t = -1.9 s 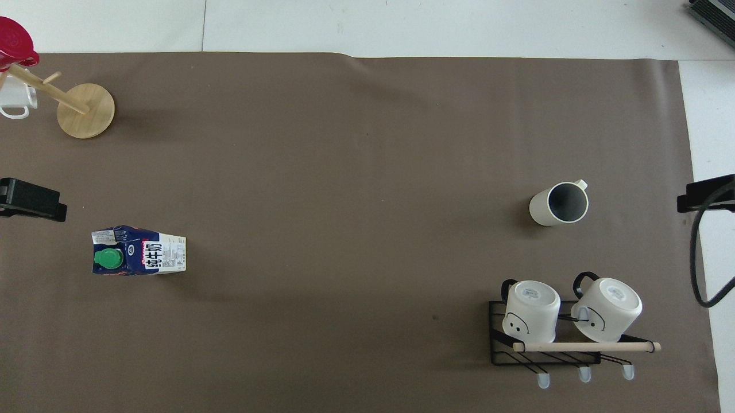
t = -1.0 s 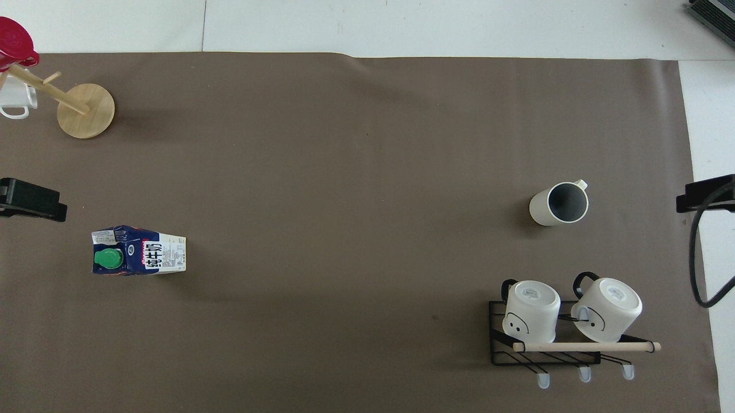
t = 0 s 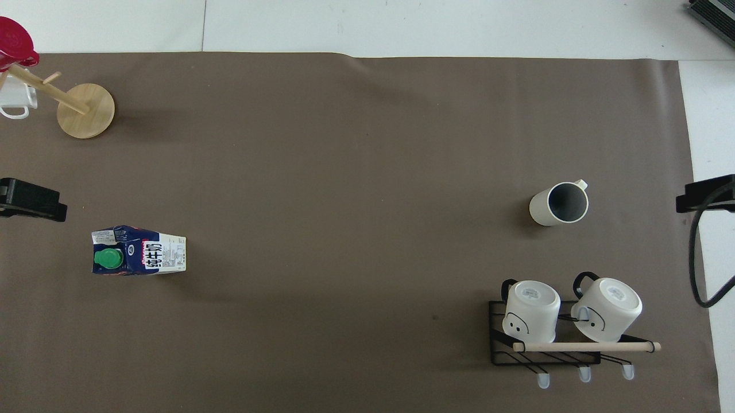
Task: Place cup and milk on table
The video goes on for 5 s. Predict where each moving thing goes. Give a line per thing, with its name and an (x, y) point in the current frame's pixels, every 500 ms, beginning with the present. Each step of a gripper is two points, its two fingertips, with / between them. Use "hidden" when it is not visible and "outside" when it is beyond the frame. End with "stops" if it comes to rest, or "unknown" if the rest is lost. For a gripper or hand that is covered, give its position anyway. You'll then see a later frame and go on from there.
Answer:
robot's right gripper: outside/(683, 204) outside/(683, 204) outside/(682, 204) outside/(682, 205) outside/(682, 205) outside/(681, 205) outside/(680, 206) outside/(676, 205) (687, 183)/(630, 191) (629, 182)/(583, 191) (608, 191)/(567, 202)

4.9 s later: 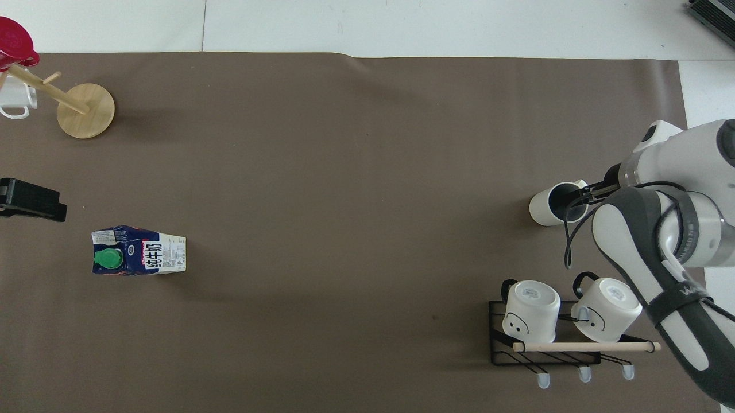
white cup with dark interior: (559, 203) (559, 203) (559, 203) (559, 203) (559, 203) (564, 192) (570, 176) (548, 174) (473, 189) (429, 205) (393, 220)
robot's left gripper: (59, 212)/outside (60, 212)/outside (60, 212)/outside (60, 212)/outside (59, 212)/outside (59, 212)/outside (59, 212)/outside (53, 212)/outside (52, 211)/outside (75, 225)/(9, 227) (110, 230)/(52, 230)
robot's right gripper: (611, 189)/(569, 200) (603, 193)/(563, 204) (598, 196)/(559, 206) (588, 199)/(565, 205) (577, 202)/(575, 202) (585, 192)/(583, 192) (590, 176)/(588, 176) (579, 175)/(577, 175) (496, 191)/(494, 191) (433, 214)/(431, 214) (414, 224)/(412, 224)

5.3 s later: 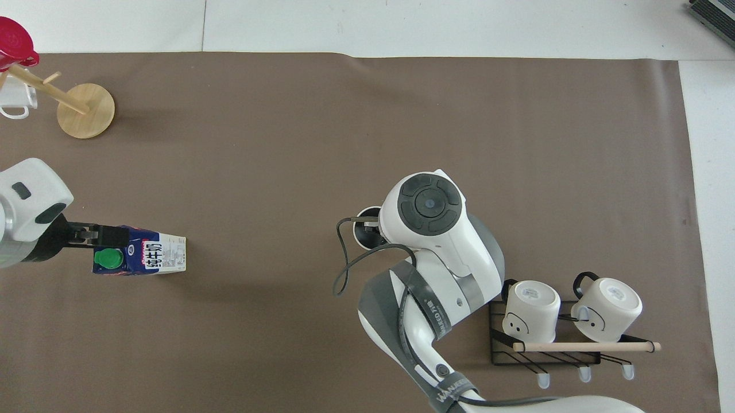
blue milk carton: (139, 251) (139, 251) (139, 251) (139, 251) (139, 251) (140, 251) (142, 250) (158, 244) (198, 241) (253, 241) (282, 238)
robot's left gripper: (124, 236)/(70, 235) (134, 247)/(82, 246) (143, 249)/(93, 248) (152, 246)/(102, 243) (151, 248)/(102, 244) (147, 248)/(108, 244) (142, 247)/(112, 244) (140, 238)/(111, 237) (205, 238)/(177, 240) (264, 240)/(237, 242) (291, 230)/(265, 234)
robot's right gripper: (398, 231)/(396, 231) (390, 239)/(388, 238) (393, 244)/(391, 244) (408, 237)/(373, 234) (444, 228)/(396, 221) (521, 197)/(469, 189) (617, 192)/(563, 184) (683, 199)/(628, 192) (729, 193)/(664, 186) outside/(683, 194) outside/(674, 205)

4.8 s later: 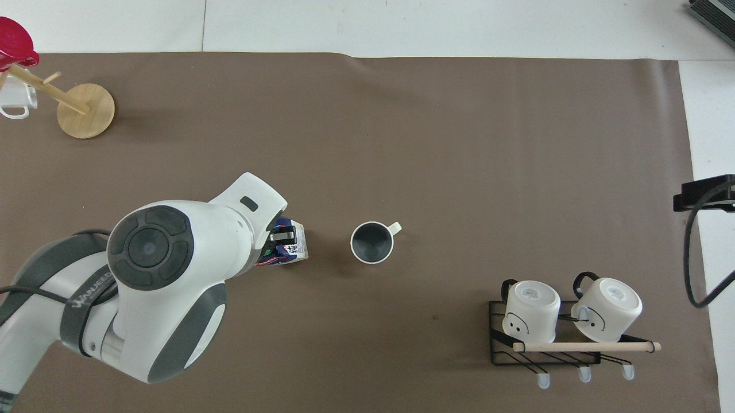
robot's left gripper: (280, 234)/(253, 237) (298, 230)/(272, 233) (305, 229)/(265, 234) (307, 218)/(257, 224) (269, 215)/(212, 220) (138, 204)/(71, 204) (89, 209)/(18, 208) (99, 210)/(31, 208) (92, 209)/(24, 209) (83, 208)/(14, 209) (84, 208)/(16, 209)

